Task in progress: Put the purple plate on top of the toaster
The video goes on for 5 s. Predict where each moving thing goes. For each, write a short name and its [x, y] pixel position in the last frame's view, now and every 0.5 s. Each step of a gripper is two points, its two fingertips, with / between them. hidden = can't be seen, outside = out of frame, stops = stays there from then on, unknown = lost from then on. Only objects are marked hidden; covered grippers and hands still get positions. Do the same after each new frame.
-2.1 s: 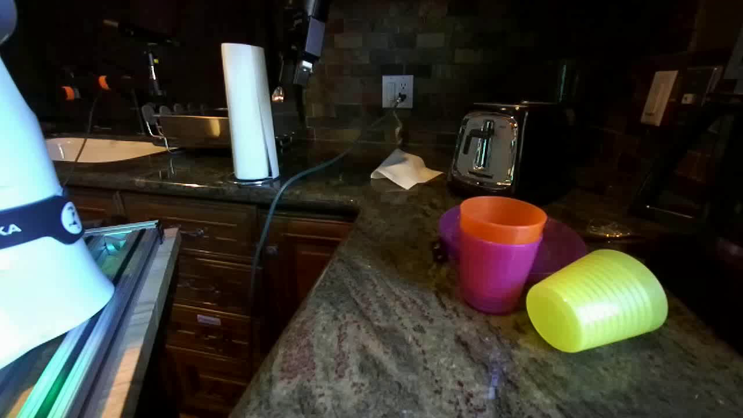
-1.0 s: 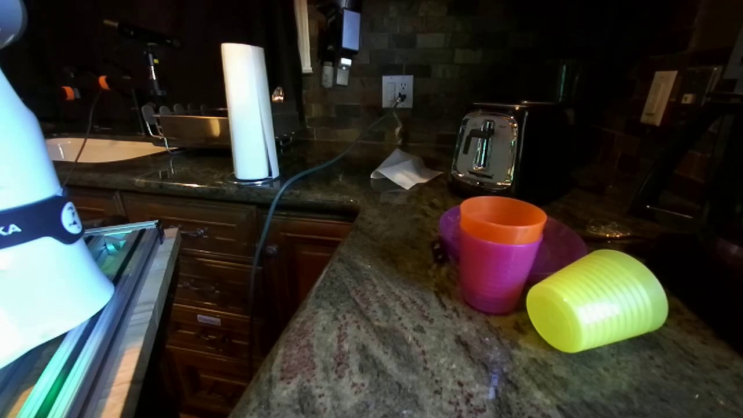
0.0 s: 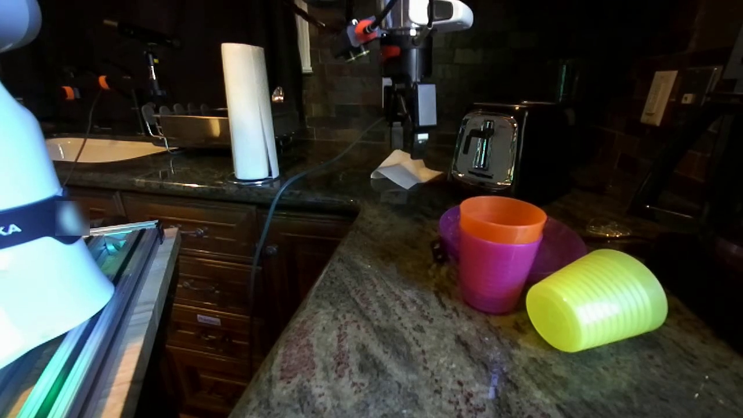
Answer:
purple plate: [512, 242] [512, 242] [512, 242] [511, 241] [510, 240] [511, 233] [517, 202] [519, 166] [531, 96] [551, 34] hidden
gripper: [419, 159]/[398, 150] [436, 187]/[412, 180] [448, 184]/[422, 176] [470, 199]/[440, 190] [469, 225]/[453, 218] [470, 213]/[467, 212] [479, 181]/[478, 181] [473, 144]/[471, 144] [475, 91]/[473, 92] [484, 6]/[481, 8] outside

